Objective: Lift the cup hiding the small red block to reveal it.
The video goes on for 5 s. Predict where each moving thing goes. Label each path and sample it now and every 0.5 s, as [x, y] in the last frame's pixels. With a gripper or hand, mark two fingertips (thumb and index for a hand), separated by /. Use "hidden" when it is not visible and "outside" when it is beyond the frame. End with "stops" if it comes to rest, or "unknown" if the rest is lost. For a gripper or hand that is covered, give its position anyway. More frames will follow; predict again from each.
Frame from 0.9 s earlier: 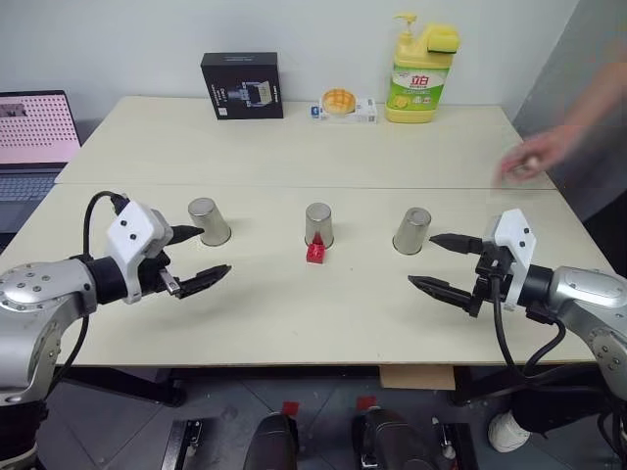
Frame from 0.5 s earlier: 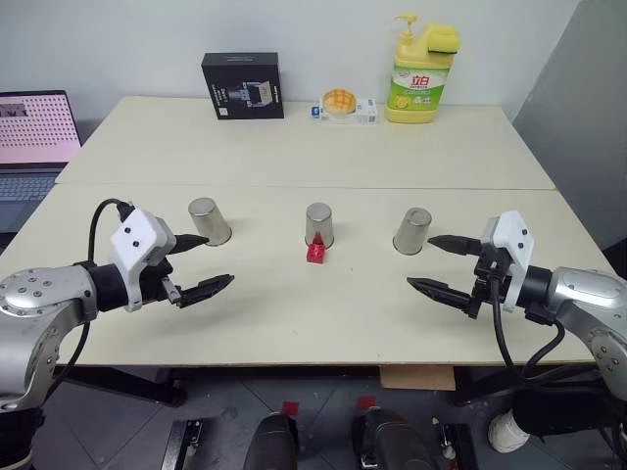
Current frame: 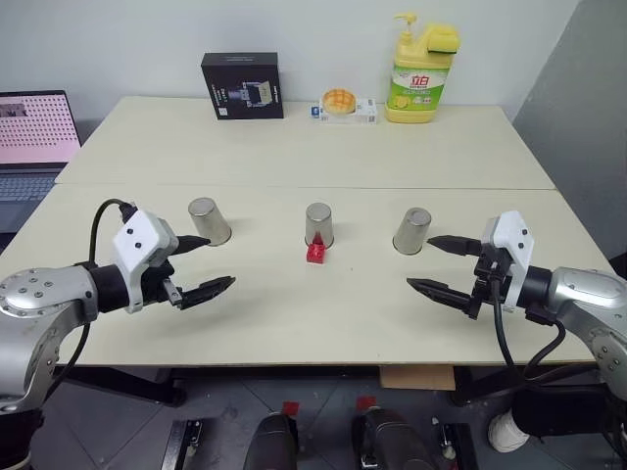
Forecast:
small red block: [315, 254] [315, 254] [315, 254] hidden hidden hidden hidden hidden hidden [397, 235] [397, 235]
steel cup: [318, 225] [318, 225] [318, 225] [316, 226] [343, 208] [389, 224] [398, 227] [398, 227] [398, 222] [418, 199] [440, 227]
steel cup: [411, 231] [411, 231] [411, 231] [408, 230] [360, 236] [313, 230] [304, 229] stops
left gripper: [211, 241]/[235, 278] [213, 244]/[237, 281] [215, 245]/[238, 282] [215, 245]/[238, 282] [225, 242]/[247, 281] [251, 235]/[270, 279] [276, 238]/[289, 284] [282, 239]/[294, 285] [283, 238]/[295, 284] [284, 237]/[297, 284] [288, 233]/[299, 280]
right gripper: [427, 241]/[407, 280] [427, 241]/[407, 280] [426, 242]/[407, 282] [427, 242]/[407, 282] [428, 234]/[405, 271] [434, 214]/[405, 243] [419, 199]/[390, 213] [413, 210]/[383, 218] [412, 208]/[381, 215] [432, 183]/[401, 193] [452, 212]/[422, 217]
hand on the left: outside outside [362, 199]/[332, 187] [337, 225]/[310, 213] [393, 198]/[370, 190] [539, 175]/[518, 175] outside outside outside outside outside
hand on the right: outside outside outside [421, 224]/[396, 247] [394, 231]/[369, 257] outside outside outside outside outside outside

